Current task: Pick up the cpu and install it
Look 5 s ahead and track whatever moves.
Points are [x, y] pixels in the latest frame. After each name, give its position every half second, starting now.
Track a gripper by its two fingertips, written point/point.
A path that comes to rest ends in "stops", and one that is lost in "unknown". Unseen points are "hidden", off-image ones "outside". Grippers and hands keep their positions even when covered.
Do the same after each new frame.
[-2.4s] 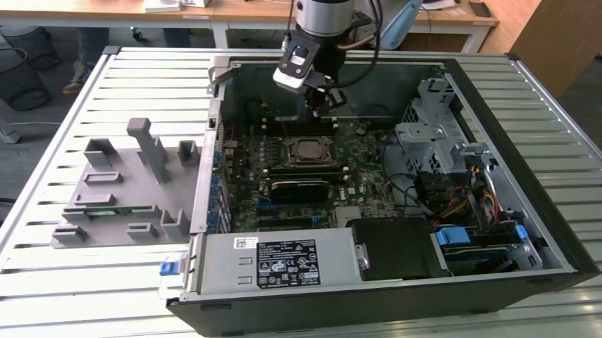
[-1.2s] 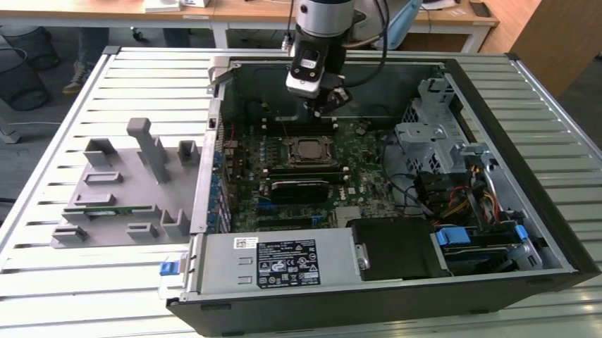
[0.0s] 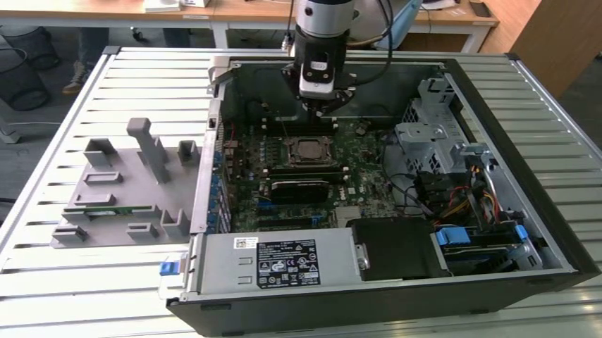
gripper: [314, 126]/[311, 125] [314, 126]/[311, 125] [314, 126]/[311, 125] [314, 126]/[311, 125] [314, 126]/[311, 125] [312, 126]/[308, 126] [311, 126]/[308, 126] [311, 126]/[308, 126] [304, 126]/[304, 126] [298, 126]/[298, 126] [294, 127]/[293, 127]

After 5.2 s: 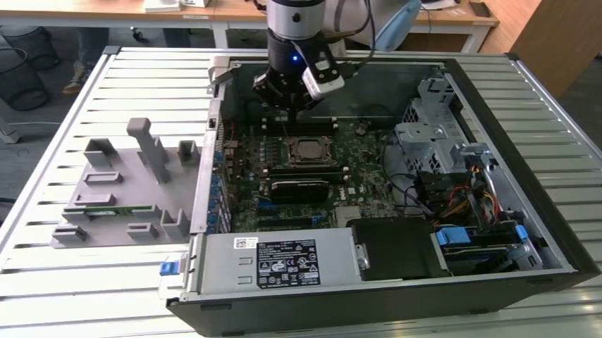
thin metal CPU socket lever: [285, 131] [285, 131] [285, 131] [285, 131] [285, 131] [285, 131] [285, 131] [286, 130] [289, 129] [294, 130] [299, 130]
gripper: [292, 127]/[291, 127] [284, 127]/[284, 127] [279, 127]/[279, 127] [275, 128]/[274, 128] [274, 126]/[274, 126] [273, 123]/[272, 123] [273, 121]/[273, 121] [277, 121]/[277, 121] [286, 120]/[286, 120] [294, 119]/[293, 119] [295, 117]/[294, 117]

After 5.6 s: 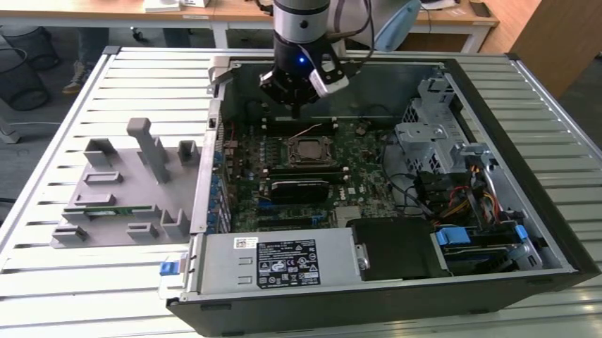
gripper: [295, 119]/[295, 119] [297, 122]/[297, 122] [300, 124]/[299, 124] [303, 126]/[303, 126] [306, 127]/[306, 127] [308, 128]/[307, 128] [309, 128]/[308, 128] stops

